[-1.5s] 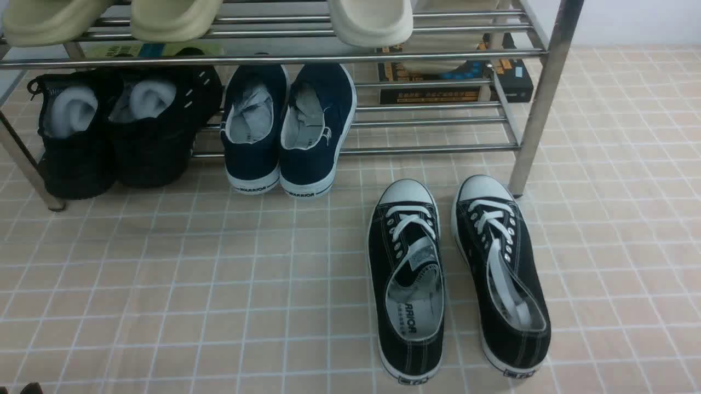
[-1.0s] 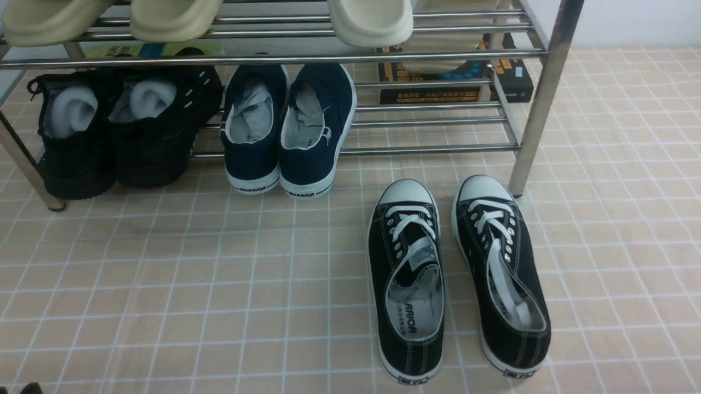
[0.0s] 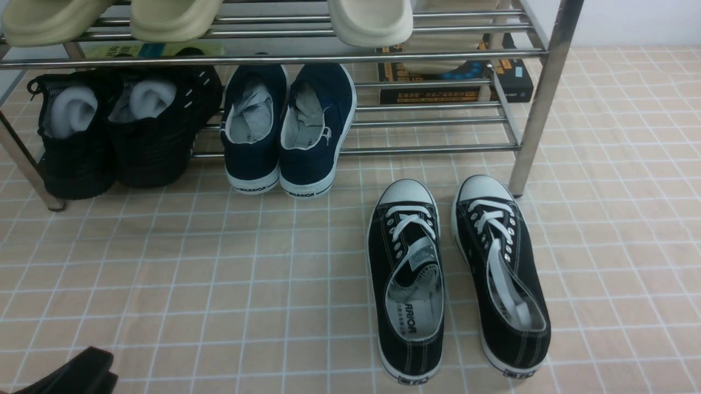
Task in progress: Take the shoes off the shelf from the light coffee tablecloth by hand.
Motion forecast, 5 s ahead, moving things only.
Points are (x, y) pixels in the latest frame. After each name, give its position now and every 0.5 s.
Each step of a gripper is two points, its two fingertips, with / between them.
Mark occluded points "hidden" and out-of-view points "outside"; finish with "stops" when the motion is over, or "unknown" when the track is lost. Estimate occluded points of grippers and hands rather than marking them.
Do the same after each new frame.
black knit sneaker: (78, 131) (78, 131) (78, 131) (78, 131) (78, 131) (78, 133) (58, 142) (32, 175) (44, 265) (48, 300) (48, 308)
robot's left gripper: (110, 375)/(106, 356) outside/(2, 233) (123, 260)/(124, 260) (3, 149)/(5, 147) (18, 138)/(43, 112) (49, 162)/(68, 136) (42, 157)/(44, 155) outside outside outside outside/(0, 159)

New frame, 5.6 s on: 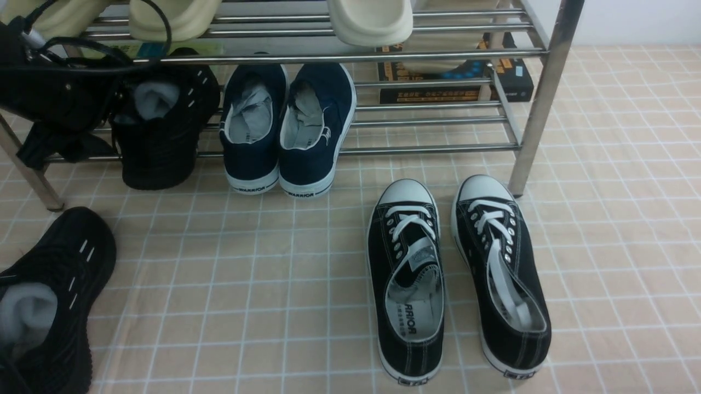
black knit sneaker: (164, 120) (165, 122) (142, 144) (115, 204) (136, 269) (149, 289) stops
robot's left gripper: (113, 146)/(139, 117) (122, 149)/(142, 126) (112, 143)/(113, 142) (60, 243)/(62, 242) (85, 273)/(87, 271) (88, 306)/(103, 295) (40, 263)/(66, 254) (41, 312)/(41, 312) (2, 347)/(2, 347) (31, 362)/(32, 362) (49, 393)/(52, 393)

